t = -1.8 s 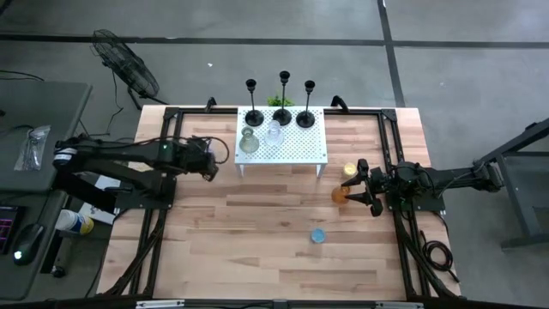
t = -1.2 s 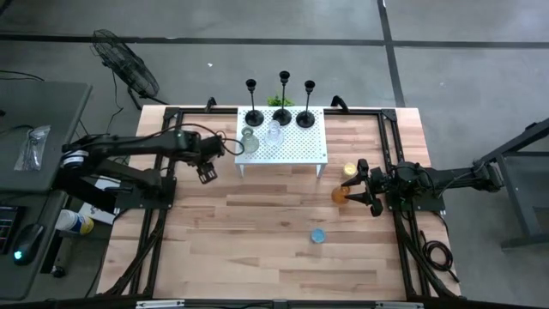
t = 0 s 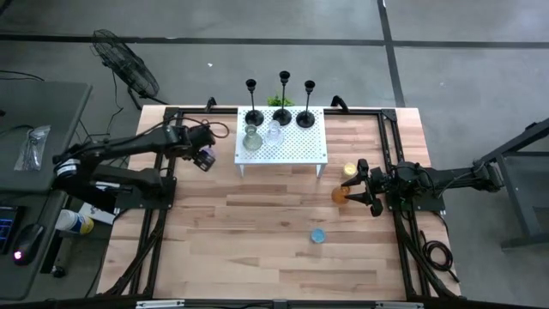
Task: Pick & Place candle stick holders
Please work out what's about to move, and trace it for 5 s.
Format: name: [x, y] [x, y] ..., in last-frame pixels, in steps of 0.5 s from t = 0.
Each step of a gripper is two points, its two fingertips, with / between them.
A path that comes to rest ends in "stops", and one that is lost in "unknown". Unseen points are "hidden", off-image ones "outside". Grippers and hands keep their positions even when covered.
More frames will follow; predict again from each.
purple candle: [207, 154] [207, 154] [207, 154] [207, 154] [207, 155] [206, 157] [205, 159] [203, 162] [203, 165] [219, 162] [235, 161]
robot's left gripper: [193, 147]/[201, 154] [193, 146]/[202, 151] [193, 149]/[204, 153] [195, 152]/[202, 154] [197, 153]/[201, 155] [198, 155]/[200, 156] [199, 156]/[199, 156] [196, 157]/[196, 157] [195, 160]/[195, 160] [203, 156]/[203, 156] [228, 156]/[228, 156]

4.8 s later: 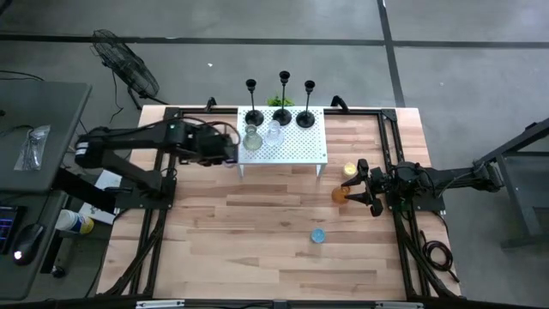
purple candle: [228, 160] [244, 161] [248, 154] [250, 150] [250, 149] [250, 150] [252, 151] stops
robot's left gripper: [219, 156]/[219, 156] [235, 157]/[235, 157] [238, 149]/[238, 149] [241, 145]/[241, 145] [241, 146]/[241, 146] [241, 146]/[241, 146] [242, 147]/[242, 147] [244, 147]/[244, 147] [244, 144]/[244, 144] stops

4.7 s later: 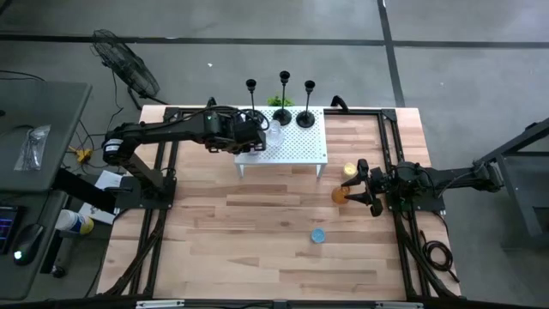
robot's left gripper: [245, 143]/[246, 143] [247, 140]/[251, 140] [244, 129]/[248, 131] [249, 145]/[251, 149] [233, 168]/[233, 172] [226, 181]/[225, 185] [221, 184]/[221, 188] [217, 180]/[217, 185] stops

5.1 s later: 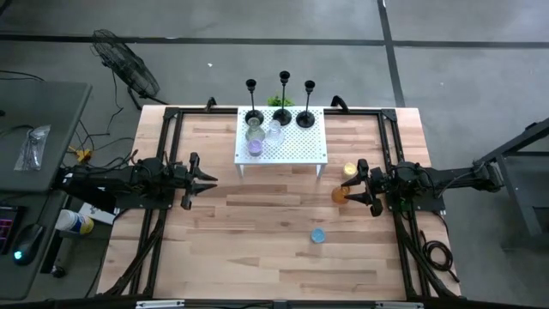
robot's right gripper: [344, 197]/[341, 186] [344, 197]/[341, 187] [349, 200]/[344, 192] [344, 176]/[344, 169] [346, 169]/[350, 164] [347, 198]/[350, 191] [351, 206]/[355, 199] [346, 201]/[351, 193] [342, 200]/[346, 191] [338, 196]/[343, 188] [336, 190]/[342, 183]

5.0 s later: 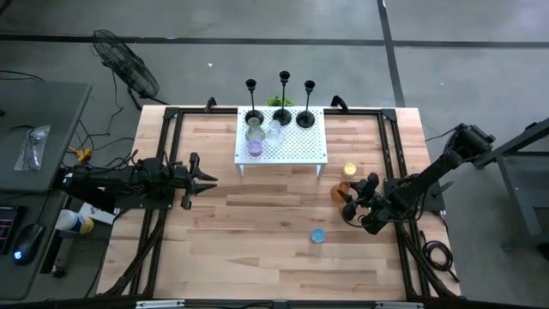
amber glass vase: [341, 192] [341, 192] [340, 193] [336, 199] [328, 200] [319, 179] [307, 153] [301, 142] [299, 137] [297, 134] [297, 132]
robot's right gripper: [336, 190]/[342, 183] [337, 188]/[342, 183] [337, 188]/[342, 183] [332, 196]/[336, 190] [326, 203]/[328, 196] [317, 175]/[321, 168] [304, 148]/[309, 142] [295, 135]/[300, 130] [294, 133]/[299, 127] [291, 131]/[296, 125] [292, 129]/[297, 123]

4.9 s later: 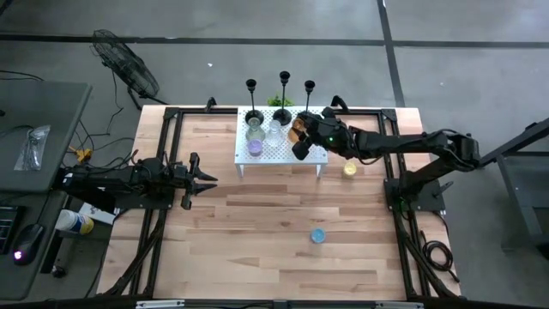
robot's right gripper: [292, 129]/[297, 123] [292, 129]/[297, 123] [294, 126]/[301, 119] [293, 127]/[300, 120] [293, 127]/[300, 121] [291, 129]/[301, 119] [293, 130]/[303, 120] [301, 135]/[312, 125] [304, 154]/[314, 145] [332, 180]/[342, 172] [352, 187]/[365, 185]

